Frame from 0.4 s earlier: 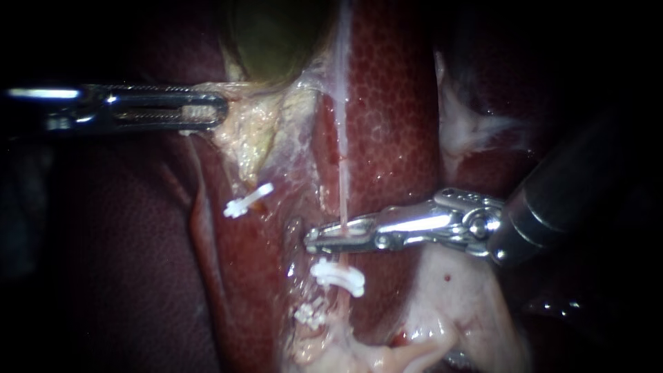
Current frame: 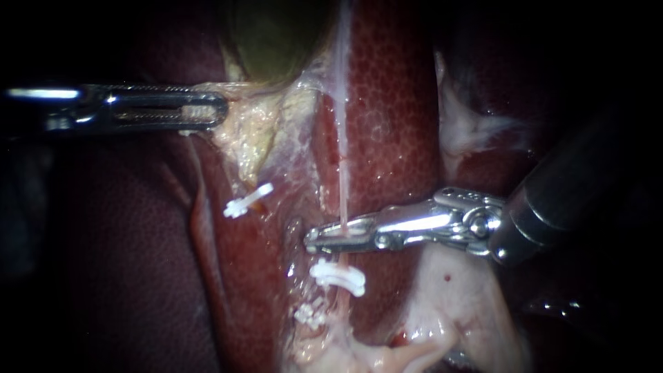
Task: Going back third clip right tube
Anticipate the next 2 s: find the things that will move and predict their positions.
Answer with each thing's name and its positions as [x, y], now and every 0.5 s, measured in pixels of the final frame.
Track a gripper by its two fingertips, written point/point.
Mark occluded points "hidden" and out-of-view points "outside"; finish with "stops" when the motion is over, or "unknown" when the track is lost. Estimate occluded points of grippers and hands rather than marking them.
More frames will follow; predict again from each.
white surgical clip: [336, 234] [335, 218] [334, 224] stops
right gripper: [310, 234]/[308, 248] [318, 204]/[311, 250] [358, 190]/[355, 241] [391, 177]/[391, 236] [411, 169]/[412, 232]

